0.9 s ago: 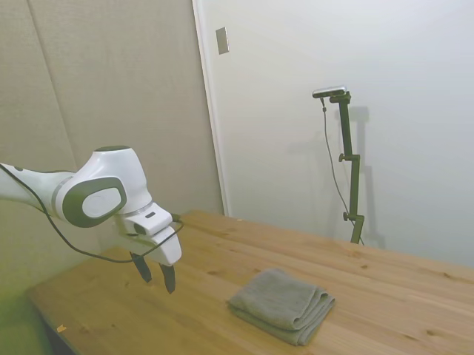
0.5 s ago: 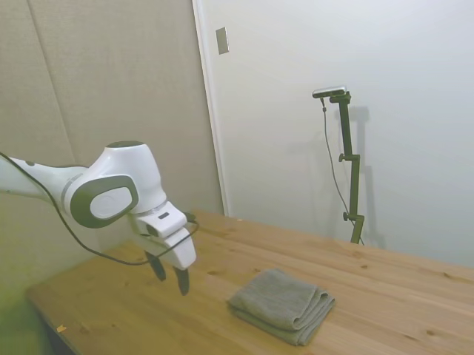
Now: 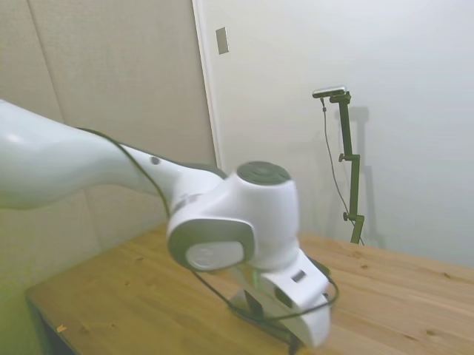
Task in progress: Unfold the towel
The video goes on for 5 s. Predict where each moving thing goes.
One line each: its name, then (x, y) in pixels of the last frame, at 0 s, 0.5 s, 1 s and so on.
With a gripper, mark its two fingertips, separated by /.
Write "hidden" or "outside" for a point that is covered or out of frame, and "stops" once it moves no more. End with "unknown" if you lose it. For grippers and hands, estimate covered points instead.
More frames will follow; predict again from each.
gray towel: (281, 305) (281, 305) (281, 305) (280, 305) (280, 306) (280, 307) (280, 307) (278, 306) (276, 303) (274, 301) (268, 299)
gripper: (291, 350)/(260, 321) (316, 336)/(284, 307) (300, 327)/(272, 300) (291, 325)/(262, 296) (290, 333)/(261, 305) (294, 336)/(265, 308) (291, 333)/(267, 311) (286, 328)/(276, 318) (283, 322)/(282, 321) (255, 274)/(255, 274) (212, 259)/(212, 259)

